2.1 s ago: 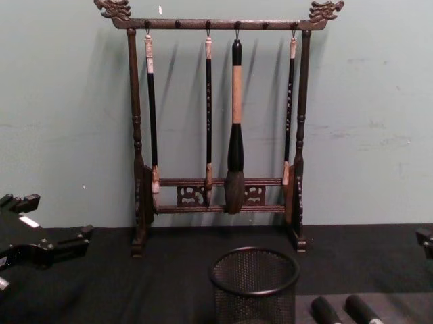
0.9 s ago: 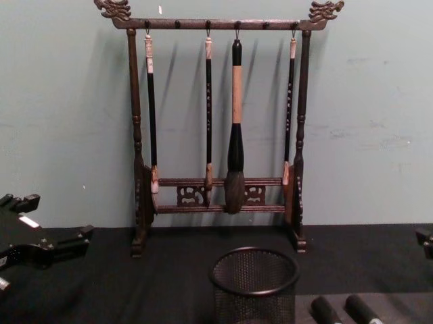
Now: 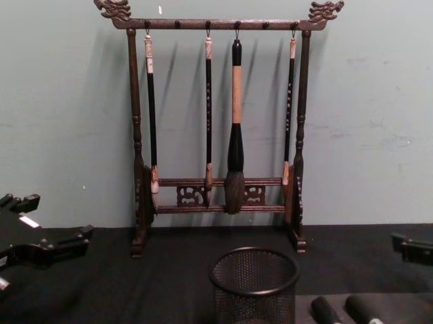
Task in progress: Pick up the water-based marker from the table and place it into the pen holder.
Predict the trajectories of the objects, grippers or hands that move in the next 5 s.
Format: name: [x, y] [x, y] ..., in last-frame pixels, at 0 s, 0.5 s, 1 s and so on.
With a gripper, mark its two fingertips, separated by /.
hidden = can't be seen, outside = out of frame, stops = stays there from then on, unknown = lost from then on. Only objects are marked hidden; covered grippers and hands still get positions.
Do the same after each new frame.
silver marker with black cap: [367, 314] [367, 314] [367, 314] [367, 314] [367, 314] [368, 314] [371, 314] [373, 314] [374, 314] [378, 311] [386, 297]
robot's right gripper: [399, 242]/outside [377, 283]/[424, 262] [371, 308]/[416, 285] outside/[411, 300] outside/[409, 307] outside/[411, 313] outside/[410, 316] outside/[405, 318] outside/[396, 323] outside [385, 303]/[394, 298]

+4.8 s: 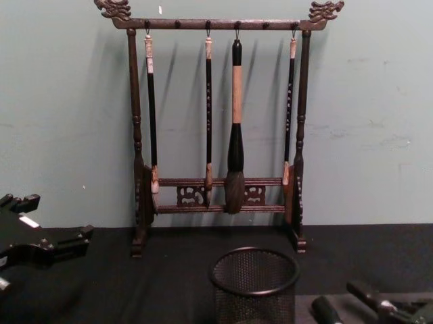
silver marker with black cap: [386, 306] [388, 282] [390, 257] [379, 240] [348, 220] [308, 207] [273, 201] [247, 203] [231, 205] [231, 245] [251, 276]
silver marker with black cap: [328, 314] [316, 314] [304, 315] [300, 315] stops
robot's right gripper: [385, 313]/[394, 308] [383, 281]/[392, 277] [382, 253]/[392, 249] [370, 242]/[379, 238] [341, 219]/[349, 215] [295, 205]/[304, 201] [261, 201]/[269, 196] [232, 201]/[241, 197] [217, 204]/[226, 199] [214, 206]/[227, 199] [203, 212]/[236, 193]

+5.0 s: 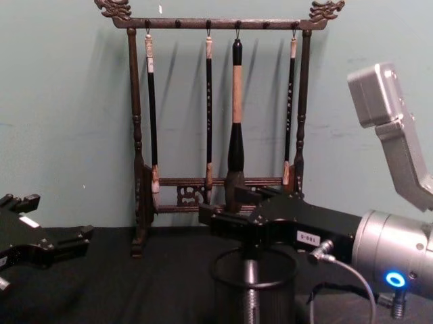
robot's right gripper: [203, 212]/[236, 193] [199, 215]/[242, 190] [216, 209]/[259, 186] [246, 208]/[293, 189] [278, 207]/[330, 188] [302, 230]/[356, 209] [323, 267]/[376, 242] [317, 314]/[369, 287] outside/[354, 316] outside outside

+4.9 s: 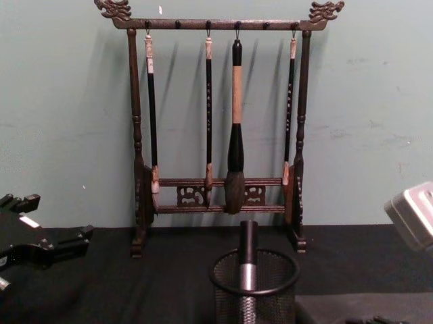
silver marker with black cap: [300, 315] [302, 315] [303, 316] [303, 319] [321, 315] [329, 284] [324, 242] [319, 200] [294, 190] [263, 187] [244, 199]
robot's right gripper: outside outside outside outside outside [332, 284]/[342, 279] [341, 227]/[352, 223] [318, 201]/[328, 197] [285, 182]/[294, 178] [256, 189]/[266, 185] [236, 201]/[246, 197]

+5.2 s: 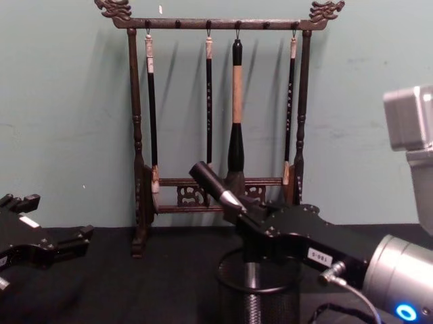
silver marker with black cap: [237, 206] [234, 210] [236, 267] [238, 281] stops
robot's right gripper: [230, 209]/[239, 205] [225, 209]/[234, 205] [218, 212]/[239, 202] [208, 217]/[248, 198] [206, 218]/[251, 197] [216, 205]/[261, 186] [258, 190]/[304, 175] [302, 204]/[350, 191] [322, 239]/[372, 226] [326, 257]/[376, 244] [326, 257]/[376, 244]

